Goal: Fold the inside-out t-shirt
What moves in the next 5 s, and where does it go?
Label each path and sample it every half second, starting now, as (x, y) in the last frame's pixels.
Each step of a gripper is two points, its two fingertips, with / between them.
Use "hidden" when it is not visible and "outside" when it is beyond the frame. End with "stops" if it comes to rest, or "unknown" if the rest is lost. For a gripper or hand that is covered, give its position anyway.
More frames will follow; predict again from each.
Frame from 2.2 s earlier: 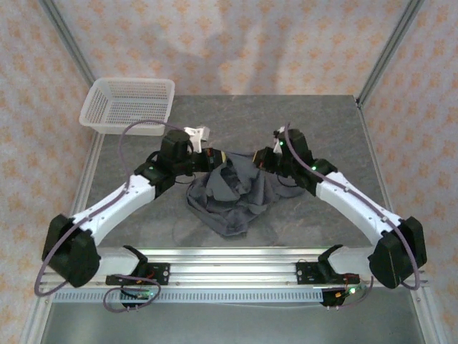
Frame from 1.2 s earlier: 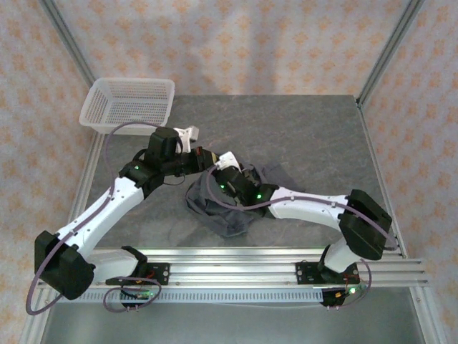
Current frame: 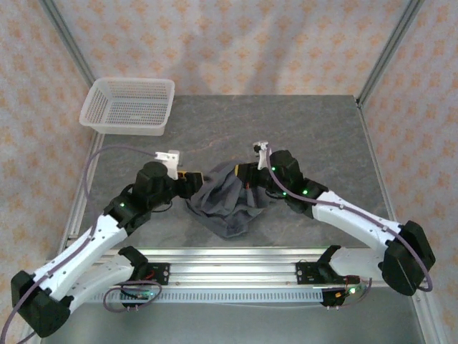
robot's left gripper: (190, 173)/(201, 174) (218, 182)/(224, 184) (211, 170)/(222, 172) (225, 169)/(225, 169) (221, 156)/(221, 156) (221, 157)/(221, 157) (221, 158)/(221, 158) (196, 163)/(196, 163) (192, 164)/(207, 164) (207, 177)/(223, 180) (210, 157)/(210, 157)
robot's right gripper: (237, 167)/(237, 167) (234, 167)/(234, 167) (233, 169)/(233, 169) (240, 162)/(240, 162) (243, 165)/(249, 165) (229, 179)/(236, 178) (223, 169)/(228, 170) (232, 170)/(232, 170) (242, 166)/(242, 166) (242, 167)/(242, 167) (249, 173)/(249, 173)

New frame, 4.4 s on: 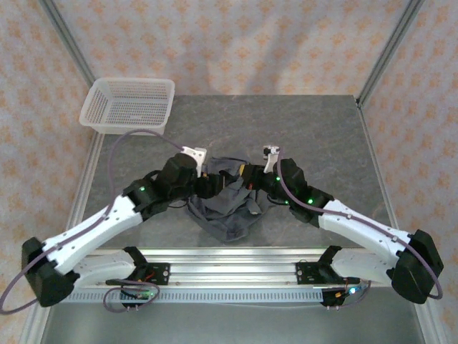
robot's left gripper: (206, 175)/(221, 178) (215, 166)/(215, 166) (212, 158)/(212, 158) (211, 160)/(211, 160) (199, 160)/(199, 160) (176, 162)/(190, 161) (211, 175)/(225, 178) (204, 166)/(219, 166) (195, 166)/(205, 166) (200, 157)/(200, 157) (199, 157)/(199, 157)
robot's right gripper: (243, 167)/(243, 167) (245, 169)/(245, 169) (245, 181)/(255, 179) (216, 170)/(229, 161) (219, 168)/(219, 168) (232, 162)/(232, 162) (232, 161)/(232, 161) (230, 161)/(230, 161) (234, 163)/(234, 163) (257, 165)/(258, 165) (233, 176)/(246, 171)

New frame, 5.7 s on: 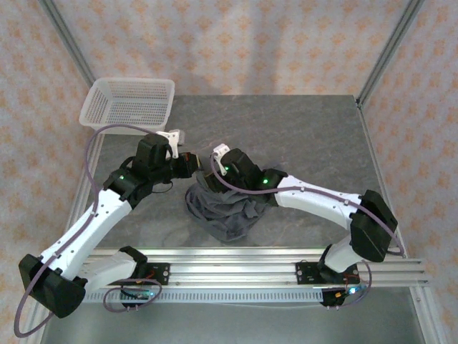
robot's left gripper: (197, 159)/(197, 159) (195, 161)/(195, 161) (190, 159)/(190, 159) (193, 161)/(193, 161) (193, 164)/(193, 164) (187, 193)/(192, 191) (154, 178)/(168, 174) (153, 183)/(168, 178) (153, 185)/(168, 180) (153, 185)/(169, 180) (158, 187)/(173, 182)
robot's right gripper: (210, 176)/(223, 168) (215, 164)/(221, 160) (250, 151)/(253, 151) (239, 148)/(239, 148) (241, 140)/(244, 141) (226, 169)/(236, 167) (205, 189)/(215, 174) (193, 185)/(204, 170) (200, 186)/(205, 178) (206, 168)/(206, 168) (200, 160)/(200, 160)

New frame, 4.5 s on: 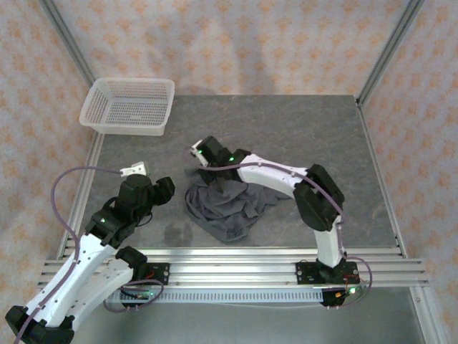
dark grey t-shirt: (235, 199) (239, 197) (244, 196) (248, 195) (247, 195) (244, 178) (240, 161) (240, 145) (238, 149) (229, 176) (234, 179)
robot's left gripper: (153, 185)/(169, 180) (158, 187)/(173, 182) (166, 188)/(180, 184) (179, 194)/(193, 191) (184, 194)/(184, 194) (128, 86)/(128, 86) (140, 110)/(140, 110) (152, 63)/(152, 63) (153, 159)/(153, 159) (156, 197)/(166, 192) (157, 191)/(166, 186)
robot's right gripper: (206, 169)/(206, 169) (200, 160)/(200, 160) (233, 126)/(233, 126) (307, 158)/(307, 158) (330, 164)/(330, 164) (374, 144)/(374, 144) (367, 151)/(367, 151) (321, 54)/(321, 54) (308, 133)/(308, 133) (310, 170)/(310, 170) (338, 182)/(338, 182)

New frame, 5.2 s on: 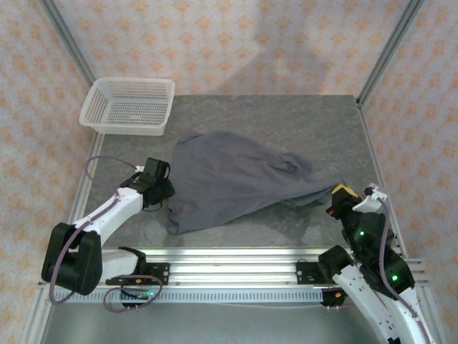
dark grey t-shirt: (237, 181) (237, 181) (237, 181) (237, 181) (242, 161) (246, 134) (244, 118) (240, 107) (236, 95) (249, 128) (248, 99)
robot's left gripper: (159, 193)/(168, 189) (169, 194)/(177, 190) (171, 189)/(175, 187) (174, 193)/(177, 191) (173, 169)/(173, 169) (70, 46)/(70, 46) (63, 59)/(63, 59) (76, 25)/(76, 25) (56, 32)/(56, 32) (87, 19)/(87, 19) outside
robot's right gripper: (340, 185)/(340, 185) (339, 186)/(339, 186) (339, 186)/(339, 186) (339, 186)/(339, 186) (334, 170)/(334, 170) (436, 75)/(436, 75) outside outside outside outside outside

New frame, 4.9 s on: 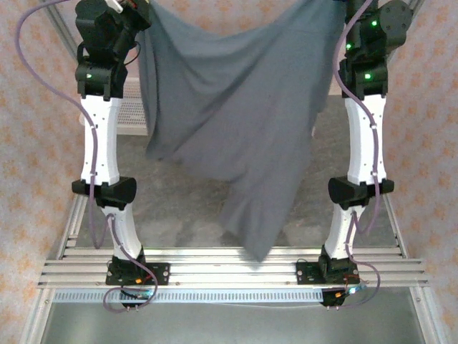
dark grey t-shirt: (241, 111) (276, 52) (273, 91) (271, 130) (269, 156) (267, 159) stops
robot's left gripper: outside (152, 4)/(152, 4) (204, 146)/(204, 146) (191, 159)/(191, 159) (169, 197)/(176, 193) (170, 144)/(178, 139) (202, 132)/(202, 132) (197, 126)/(197, 126) (198, 127)/(207, 122) (195, 157)/(206, 154) (186, 163)/(198, 160)
robot's right gripper: outside outside (306, 157)/(306, 157) (337, 175)/(337, 175) (366, 212)/(368, 221) (335, 149)/(341, 157) (307, 140)/(307, 140) (318, 145)/(318, 145) (323, 144)/(325, 147) (319, 195)/(326, 204) (308, 201)/(310, 204)

